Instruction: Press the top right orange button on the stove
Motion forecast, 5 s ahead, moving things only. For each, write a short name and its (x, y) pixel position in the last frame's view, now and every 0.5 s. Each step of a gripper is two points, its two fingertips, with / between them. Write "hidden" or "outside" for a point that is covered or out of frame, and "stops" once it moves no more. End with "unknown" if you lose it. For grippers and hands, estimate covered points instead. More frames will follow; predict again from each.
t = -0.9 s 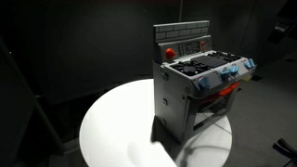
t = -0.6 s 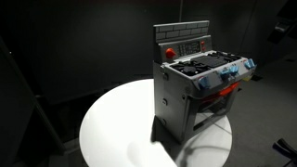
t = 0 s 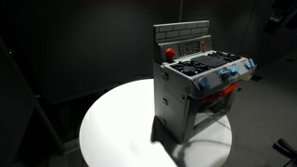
black robot gripper: (267, 32)/(291, 30) (254, 22)/(277, 20) (241, 26)/(264, 24) (239, 30)/(260, 28) (238, 31)/(259, 28) (226, 28)/(245, 27) (222, 34)/(240, 34) (219, 40)/(236, 40) (213, 42)/(230, 42) (208, 44)/(224, 44) (205, 45)/(221, 45)

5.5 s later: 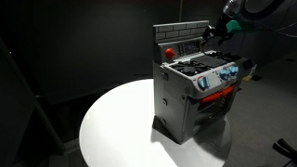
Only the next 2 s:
black robot gripper: (203, 45)/(219, 45) (202, 45)/(218, 45) (204, 41)/(220, 44) (216, 37)/(234, 40) (226, 34)/(245, 37)

